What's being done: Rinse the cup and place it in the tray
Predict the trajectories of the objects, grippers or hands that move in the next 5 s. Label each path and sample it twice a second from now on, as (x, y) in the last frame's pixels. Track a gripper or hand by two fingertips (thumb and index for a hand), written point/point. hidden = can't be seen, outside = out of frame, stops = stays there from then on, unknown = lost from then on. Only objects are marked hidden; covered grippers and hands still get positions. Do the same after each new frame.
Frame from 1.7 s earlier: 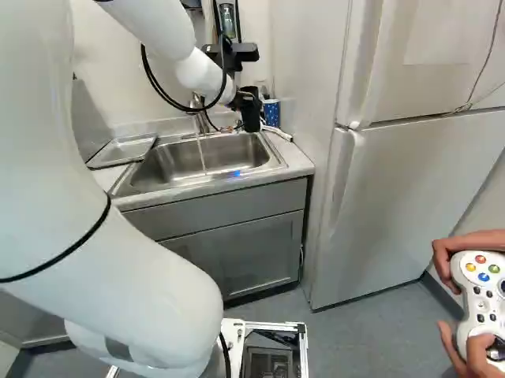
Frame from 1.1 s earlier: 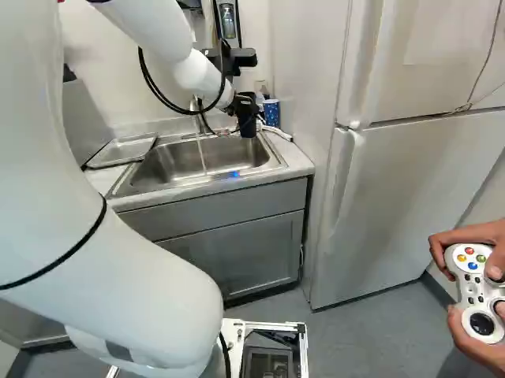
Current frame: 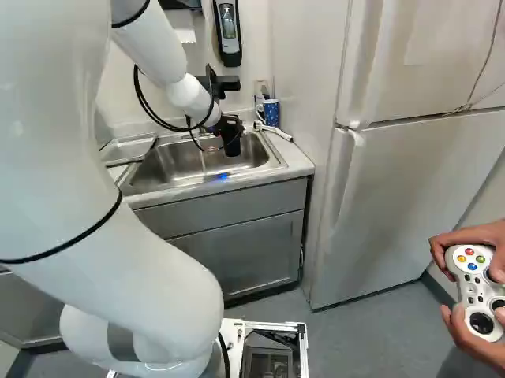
dark cup: (230, 135) (223, 138) (217, 143) (213, 148) (209, 147) (205, 147) (200, 146) stops
silver game controller: (478, 292) (476, 291) (475, 291) (477, 292) (477, 292) (476, 292) (475, 291) (477, 292) (480, 300) (486, 319) (487, 331)
black robot gripper: (241, 129)/(226, 122) (233, 131)/(216, 126) (227, 133)/(209, 130) (223, 138)/(204, 136) (219, 137)/(199, 136) (215, 137)/(195, 136) (211, 136)/(190, 135) stops
human hand on the left: (499, 280)/(453, 280) (498, 280)/(449, 279) (498, 280)/(448, 279) (500, 280)/(451, 280) (499, 280)/(450, 279) (498, 280)/(449, 279) (493, 276)/(447, 278) (493, 275)/(450, 279) (485, 280)/(452, 286) (465, 294)/(452, 302) (457, 307)/(451, 312)
human hand on the right: (499, 312)/(443, 307) (497, 307)/(435, 306) (497, 305)/(432, 305) (502, 306)/(436, 305) (501, 308)/(435, 304) (499, 309)/(434, 304) (502, 307)/(433, 302) (501, 307)/(435, 304) (498, 317)/(443, 316) (491, 341)/(460, 343) (485, 357)/(469, 360)

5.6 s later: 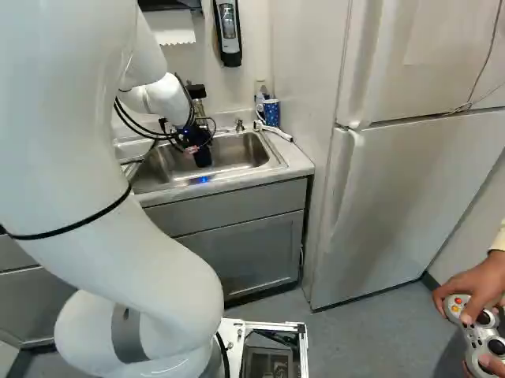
dark cup: (200, 146) (200, 146) (200, 146) (200, 146) (200, 146) (200, 146) (194, 147) (184, 149) (170, 146) (160, 137) (155, 132)
silver game controller: (481, 332) (480, 333) (478, 334) (477, 335) (478, 334) (479, 333) (477, 332) (476, 332) (474, 331) (470, 326) (462, 317)
black robot gripper: (211, 136)/(190, 135) (211, 136)/(190, 135) (211, 136)/(190, 135) (211, 136)/(190, 135) (211, 136)/(190, 135) (211, 136)/(190, 135) (204, 137)/(184, 136) (194, 138)/(174, 138) (181, 134)/(159, 135) (171, 125)/(150, 125) (166, 119)/(144, 120)
human hand on the left: (466, 321)/(443, 317) (462, 319)/(443, 317) (458, 318)/(443, 318) (454, 317)/(443, 318) (456, 316)/(444, 317) (457, 315)/(445, 317) (456, 315)/(443, 317) (455, 316)/(442, 317) (461, 319)/(440, 311) (459, 314)/(436, 308) (452, 305)/(429, 302)
human hand on the right: (481, 360)/(465, 365) (481, 353)/(462, 364) (481, 346)/(459, 364) (481, 339)/(456, 364) (484, 340)/(458, 362) (487, 341)/(460, 361) (487, 341)/(458, 359) (487, 344)/(455, 361) (484, 343)/(454, 358) (474, 333)/(443, 356) (466, 324)/(436, 341)

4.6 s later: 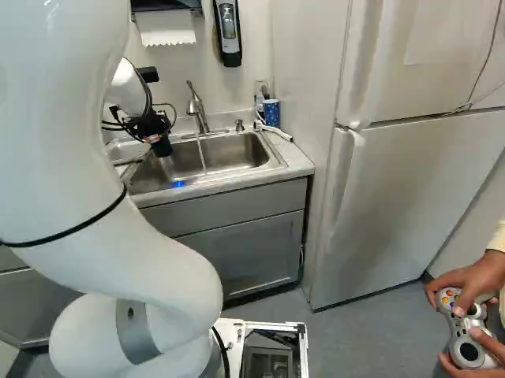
dark cup: (158, 135) (154, 131) (151, 125) (148, 118) (147, 115) (146, 115) stops
silver game controller: (469, 325) (461, 315) (457, 308) (456, 305) (457, 307) (458, 308) (459, 308) (462, 309) (465, 310) (467, 311) (468, 313)
black robot gripper: (170, 123)/(148, 124) (166, 118)/(143, 119) (162, 110)/(139, 112) (161, 104)/(137, 105) (160, 103)/(135, 102) (159, 105)/(135, 101) (159, 109)/(136, 101) (158, 112)/(139, 100) (157, 115)/(141, 99) (156, 118)/(143, 98) (153, 119)/(146, 98)
human hand on the left: (458, 313)/(436, 308) (450, 302)/(428, 301) (444, 292)/(425, 293) (440, 285)/(425, 291) (438, 284)/(427, 292) (437, 283)/(428, 293) (437, 282)/(430, 292) (439, 283)/(432, 294) (440, 284)/(434, 295) stops
human hand on the right: (473, 332)/(440, 355) (465, 322)/(435, 339) (460, 312)/(430, 328) (458, 308)/(430, 324) (458, 312)/(436, 324) (456, 313)/(439, 323) (453, 312)/(441, 322) (455, 314)/(443, 323) (456, 315)/(446, 324) (458, 317)/(448, 326) (458, 319)/(449, 328)

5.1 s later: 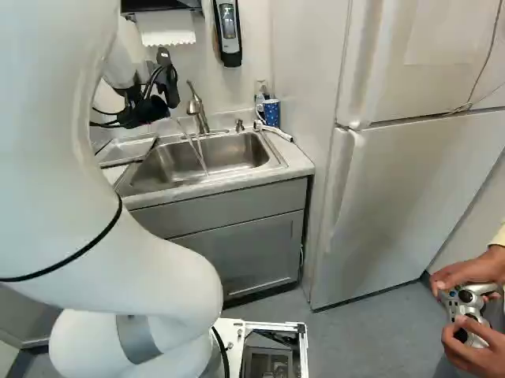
silver game controller: (468, 313) (465, 312) (461, 309) (458, 309) (458, 311) (459, 313) stops
human hand on the left: (440, 286)/(436, 296) (436, 284)/(434, 295) (432, 282)/(432, 295) (431, 280)/(427, 291) (431, 280)/(427, 292) (431, 282)/(428, 295) (430, 281)/(427, 295) stops
human hand on the right: (458, 319)/(449, 328) (455, 317)/(446, 326) (451, 315)/(442, 324) (447, 334)/(421, 337) (448, 334)/(421, 337) (451, 339)/(421, 331) (450, 340)/(421, 327) (449, 341)/(421, 327) stops

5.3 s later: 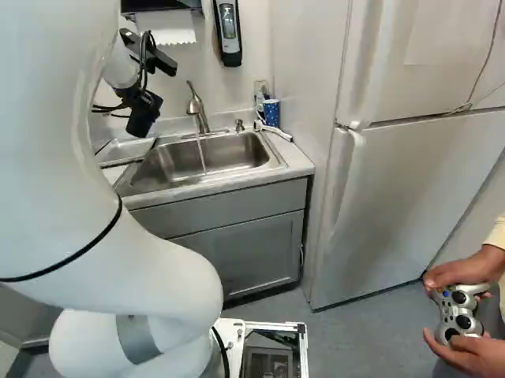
dark cup: (144, 114) (144, 115) (144, 114) (145, 114) (141, 114) (135, 114) (129, 114) (123, 115) (127, 124) (131, 133) (130, 135)
black robot gripper: (159, 112)/(138, 99) (159, 109)/(136, 100) (159, 105)/(134, 101) (157, 101)/(133, 101) (154, 100)/(130, 102) (148, 101)/(124, 102) (142, 103)/(117, 104) (137, 104)/(111, 105) (140, 113)/(116, 114) (143, 123)/(120, 124) (149, 122)/(115, 123)
human hand on the left: (428, 283)/(429, 295) (431, 285)/(432, 297) (432, 286)/(434, 299) (435, 285)/(432, 297) (443, 287)/(428, 292) (444, 287)/(430, 293) (442, 285)/(432, 296) (441, 283)/(435, 298) (447, 283)/(436, 299) (453, 282)/(437, 299) (445, 281)/(434, 295)
human hand on the right: (452, 340)/(425, 330) (456, 341)/(428, 331) (457, 345)/(429, 334) (452, 327)/(425, 332) (453, 317)/(418, 322) (455, 315)/(418, 322) (457, 316)/(420, 324) (458, 317)/(421, 326) (458, 318)/(427, 331) (458, 319)/(432, 336) (458, 311)/(428, 327)

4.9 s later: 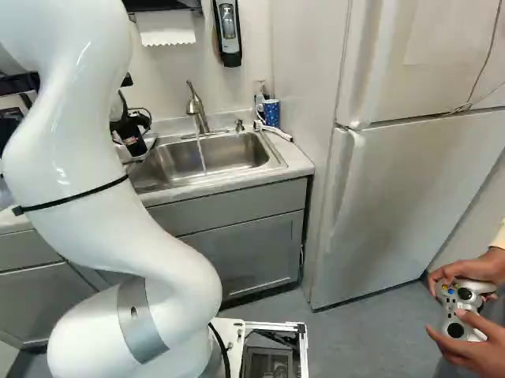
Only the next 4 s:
silver game controller: (462, 309) (462, 306) (447, 265) (447, 260) (446, 248) (448, 253) (450, 259) stops
black robot gripper: (148, 122)/(115, 124) (151, 121)/(113, 123) (148, 113)/(109, 114) (145, 103)/(105, 105) (148, 94)/(107, 95) (160, 90)/(120, 89) (172, 86)/(133, 82) (182, 81)/(144, 77) (184, 77)/(146, 74)
human hand on the left: (447, 281)/(434, 296) (439, 282)/(433, 291) (427, 235)/(415, 250) (424, 227)/(413, 245) (439, 225)/(411, 232) (447, 230)/(414, 237) (456, 235)/(416, 242) (454, 234)/(417, 243) (455, 231)/(417, 237)
human hand on the right: (458, 313)/(428, 328) (461, 306)/(427, 324) (462, 265)/(413, 283) (460, 258)/(413, 276) (465, 244)/(410, 263) (464, 251)/(412, 271) (463, 258)/(415, 278) (466, 262)/(417, 279) (466, 262)/(419, 278)

